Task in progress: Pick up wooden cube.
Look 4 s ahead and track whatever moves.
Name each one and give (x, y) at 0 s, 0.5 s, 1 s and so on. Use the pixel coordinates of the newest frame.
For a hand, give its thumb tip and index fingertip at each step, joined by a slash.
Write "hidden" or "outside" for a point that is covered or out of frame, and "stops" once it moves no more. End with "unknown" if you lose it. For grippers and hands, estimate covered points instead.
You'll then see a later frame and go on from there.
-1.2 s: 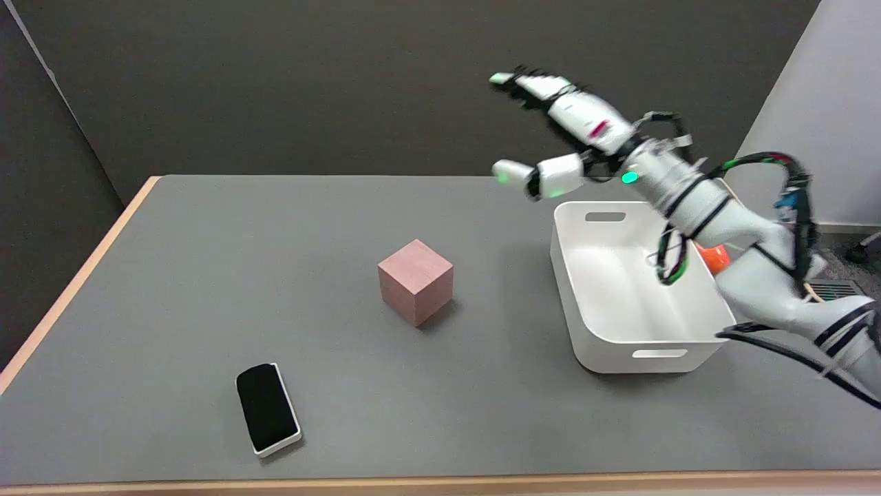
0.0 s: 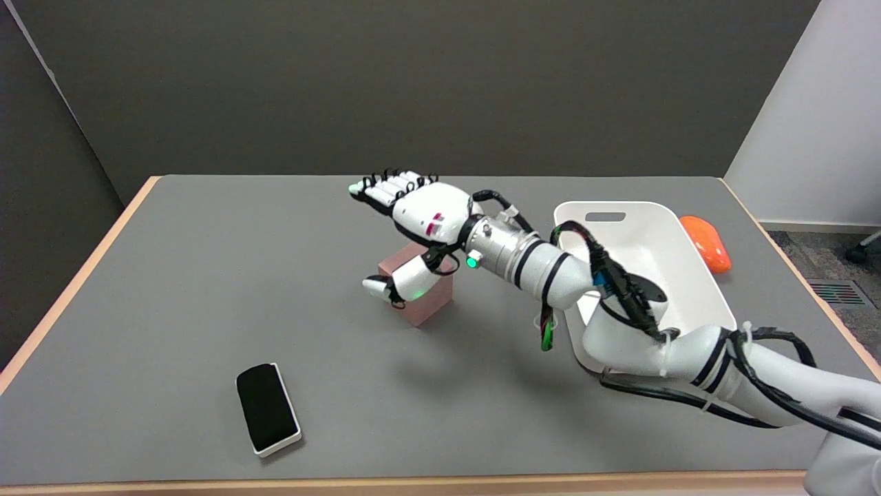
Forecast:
white robot hand: (365, 284)/(351, 190) (372, 295)/(362, 209) (381, 297)/(374, 215) (388, 295)/(380, 217) (390, 295)/(384, 219) (390, 295)/(387, 221) (391, 301)/(393, 227) (394, 312)/(402, 237) (395, 318)/(407, 242)

